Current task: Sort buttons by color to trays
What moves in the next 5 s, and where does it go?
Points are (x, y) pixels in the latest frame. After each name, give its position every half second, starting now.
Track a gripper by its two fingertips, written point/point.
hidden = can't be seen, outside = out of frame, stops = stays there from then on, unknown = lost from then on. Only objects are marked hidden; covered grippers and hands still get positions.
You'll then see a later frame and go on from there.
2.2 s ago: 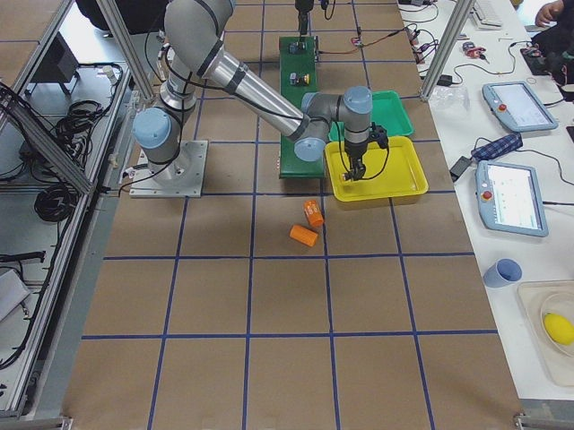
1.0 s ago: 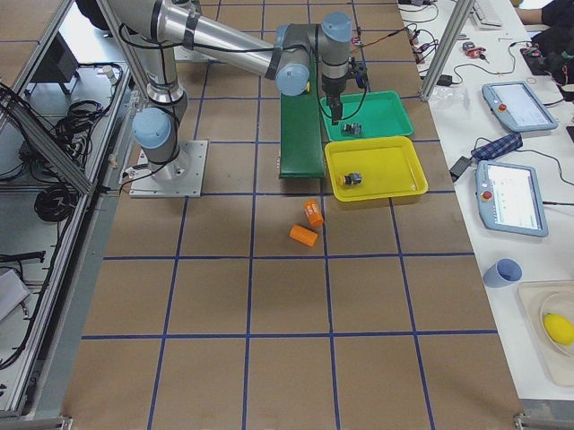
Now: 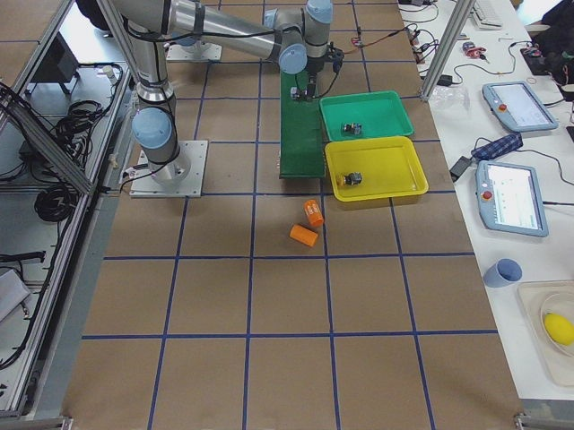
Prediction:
yellow-capped push button: (300, 93) (301, 96) (302, 98) (309, 100) (331, 104) (349, 133) (355, 154) (353, 162) stops
green-capped push button: hidden hidden hidden hidden hidden (300, 76) (300, 78) (300, 82) (300, 85) (300, 89) (300, 92)
robot's right gripper: (311, 85)/(309, 102) (306, 89)/(303, 104) (299, 97)/(297, 109) (302, 100)/(301, 107) (330, 105)/(329, 112) (351, 135)/(352, 143) (355, 150)/(356, 160) (345, 128)/(347, 146) (319, 88)/(320, 105) (301, 79)/(301, 95) (293, 78)/(292, 94)

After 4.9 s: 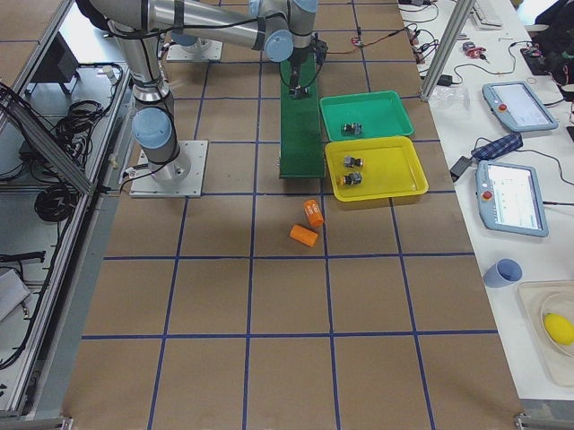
green-capped push button: (300, 91) (300, 95) (300, 99) (309, 95) (321, 90) (333, 89) (344, 99) (355, 109) (360, 113) stops
robot's right gripper: (293, 78)/(292, 94) (292, 79)/(290, 94) (293, 88)/(291, 103) (294, 101)/(293, 108) (306, 98)/(305, 102) (332, 88)/(333, 93) (350, 98)/(351, 103) (346, 91)/(347, 104) (318, 67)/(318, 80) (280, 53)/(277, 68) (278, 61)/(275, 79)

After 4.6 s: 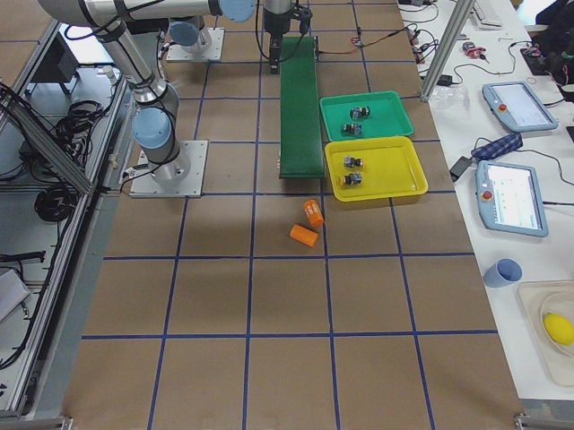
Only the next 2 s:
robot's right gripper: (277, 57)/(274, 73) (279, 63)/(275, 80) (280, 67)/(277, 85) stops

